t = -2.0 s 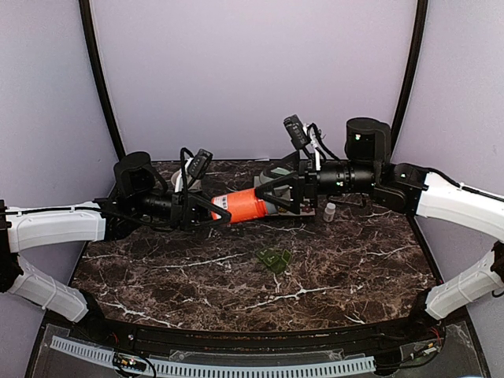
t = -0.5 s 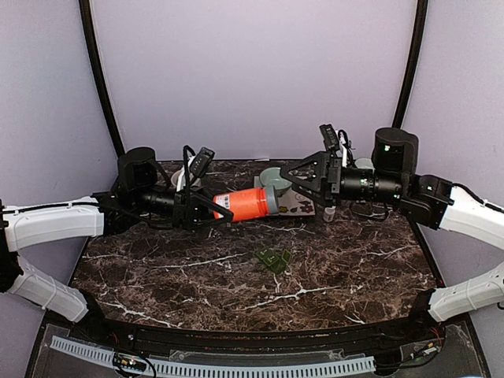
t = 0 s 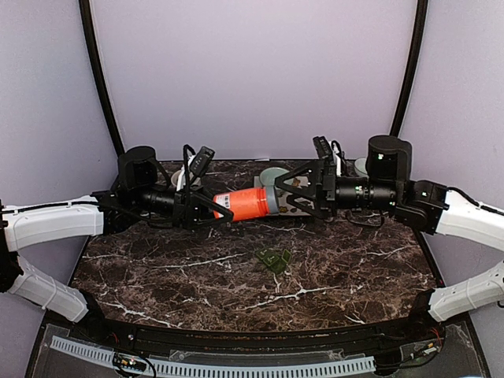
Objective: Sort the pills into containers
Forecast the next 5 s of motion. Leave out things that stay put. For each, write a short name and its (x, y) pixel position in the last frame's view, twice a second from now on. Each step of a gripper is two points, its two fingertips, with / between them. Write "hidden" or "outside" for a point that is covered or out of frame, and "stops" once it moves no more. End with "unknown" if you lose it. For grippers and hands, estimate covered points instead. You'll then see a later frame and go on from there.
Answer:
orange pill bottle: (244, 204) (245, 202) (245, 203) (246, 203) (246, 204) (245, 204) (243, 205) (240, 213) (239, 233) (246, 249) (252, 257)
grey bottle cap: (271, 199) (272, 199) (272, 199) (273, 200) (273, 201) (273, 200) (278, 196) (294, 188) (307, 197) (316, 213) (318, 218)
robot's left gripper: (235, 211)/(231, 217) (237, 210)/(232, 216) (237, 209)/(232, 216) (237, 210)/(233, 216) (238, 210)/(233, 216) (237, 210)/(233, 216) (236, 212)/(231, 217) (232, 221)/(228, 226) (230, 240)/(228, 245) (238, 257)/(238, 261) (244, 263)/(246, 266)
robot's right gripper: (276, 183)/(287, 200) (267, 193)/(279, 209) (262, 190)/(274, 206) (261, 194)/(270, 205) (262, 197)/(269, 204) (263, 202)/(270, 201) (268, 203)/(272, 196) (284, 193)/(289, 185) (299, 202)/(306, 197) (304, 218)/(314, 214) (306, 221)/(316, 219)

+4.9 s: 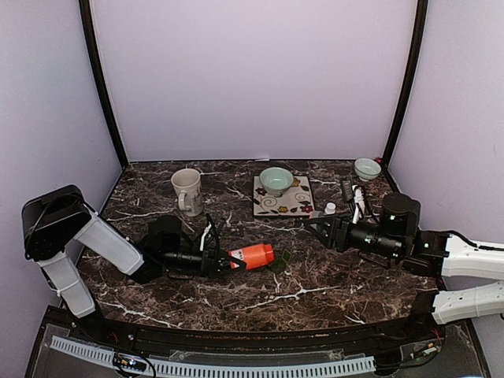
orange pill bottle: (251, 257) (259, 257) (261, 261) (261, 261) (261, 263) (259, 262) (259, 259) (257, 259) (254, 263) stops
robot's left gripper: (241, 263)/(244, 266) (249, 263)/(252, 265) (250, 266)/(255, 269) (250, 266)/(256, 269) (251, 268)/(257, 271) (248, 266)/(256, 270) (248, 263)/(255, 267) (245, 262)/(252, 267) (241, 267)/(249, 273) stops

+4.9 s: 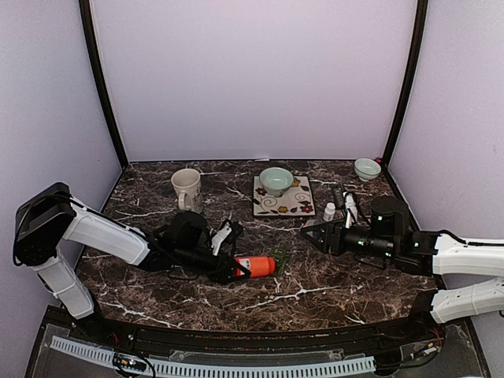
orange pill bottle: (254, 267) (255, 264) (253, 254) (243, 232) (237, 230) (230, 229) (227, 230) (226, 232) (225, 228) (224, 222) (223, 216)
grey bottle cap: (313, 226) (313, 226) (308, 222) (296, 211) (279, 216) (263, 220) (255, 223) (251, 226) (248, 221) (246, 211) (243, 202)
robot's left gripper: (241, 269)/(249, 275) (242, 267)/(249, 273) (244, 258)/(249, 265) (234, 237)/(232, 242) (229, 234)/(220, 237) (225, 236)/(215, 239) (225, 238)/(214, 240) (224, 240)/(214, 242) (222, 240)/(211, 241) (221, 239)/(210, 241) (220, 230)/(211, 236)
robot's right gripper: (302, 231)/(312, 228) (302, 231)/(312, 228) (299, 228)/(308, 225) (285, 218)/(293, 211) (261, 224)/(270, 213) (251, 233)/(261, 221) (246, 232)/(256, 220) (241, 236)/(251, 223) (238, 235)/(247, 223) (234, 233)/(244, 222) (230, 222)/(241, 215)

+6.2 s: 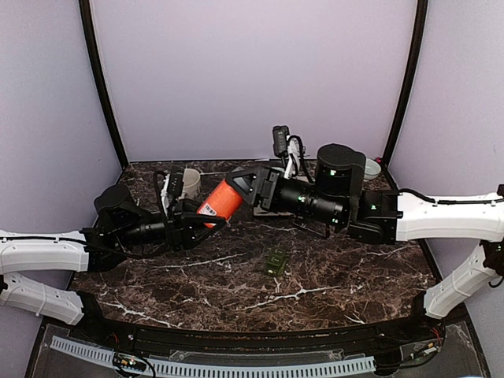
orange pill bottle: (221, 201) (219, 209) (219, 212) (218, 210) (214, 198) (214, 197) (215, 204) (219, 217) (223, 224) (225, 227) (227, 231)
grey bottle cap: (237, 179) (237, 187) (240, 191) (245, 193) (260, 197) (281, 220) (307, 256) (309, 262) (307, 262) (307, 259) (307, 258)
robot's left gripper: (222, 211)/(224, 221) (221, 214)/(224, 227) (217, 218)/(220, 233) (214, 217)/(218, 231) (209, 203)/(214, 215) (208, 203)/(213, 216) (212, 213)/(214, 227) (216, 226)/(217, 240) (219, 231)/(219, 245) (220, 235)/(220, 249) (222, 238)/(220, 251)
robot's right gripper: (225, 181)/(238, 183) (223, 187)/(237, 187) (223, 197)/(236, 195) (231, 196)/(244, 194) (246, 200)/(260, 196) (289, 225)/(305, 222) (301, 257)/(318, 253) (304, 262)/(320, 259) (302, 262)/(324, 257) (302, 258)/(324, 252) (301, 261)/(324, 253)

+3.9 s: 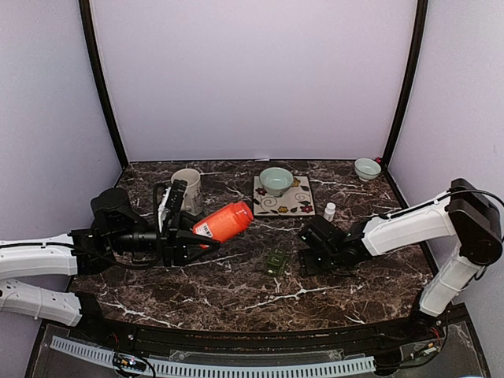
orange pill bottle: (223, 223) (225, 227) (227, 231) (227, 231) (228, 233) (231, 236) (235, 235) (237, 233) stops
grey bottle cap: (307, 262) (307, 259) (307, 258) (307, 258) (309, 255) (309, 237) (306, 199) (289, 199) (276, 209) (270, 213) (266, 216)
robot's left gripper: (219, 231)/(219, 245) (220, 235)/(219, 248) (222, 238)/(220, 252) (222, 239)/(220, 252) (222, 240)/(221, 254) (225, 243)/(223, 256) (230, 242)/(226, 255) (233, 240)/(227, 253) (232, 239)/(226, 251) stops
robot's right gripper: (301, 262)/(324, 258) (302, 258)/(325, 253) (302, 259)/(324, 252) (302, 266)/(323, 258) (305, 262)/(319, 257) (301, 234)/(315, 231) (298, 200)/(307, 200) (283, 201)/(288, 202) (274, 210)/(276, 210) (268, 219)/(271, 218) (263, 222)/(267, 220)

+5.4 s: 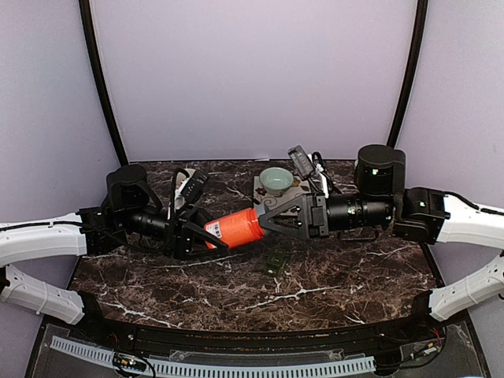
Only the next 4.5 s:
orange pill bottle: (235, 228) (230, 228) (231, 231) (228, 227) (224, 221) (219, 213) (217, 205) (217, 197) (218, 184) (218, 180)
grey bottle cap: (262, 218) (256, 216) (255, 220) (253, 215) (249, 210) (244, 203) (242, 195) (240, 184) (241, 170) (241, 166)
robot's left gripper: (232, 237)/(226, 248) (230, 238)/(222, 249) (229, 241)/(222, 252) (227, 237)/(220, 249) (222, 227)/(220, 241) (214, 215)/(216, 232) (210, 205)/(216, 225) (206, 192)/(218, 214) (204, 176)/(221, 196) (200, 173)/(218, 192)
robot's right gripper: (260, 223)/(264, 221) (249, 225)/(256, 220) (247, 228)/(256, 222) (246, 224)/(255, 220) (243, 214)/(252, 214) (236, 205)/(246, 210) (232, 194)/(242, 204) (229, 182)/(240, 194) (229, 166)/(241, 179) (228, 159)/(241, 173)

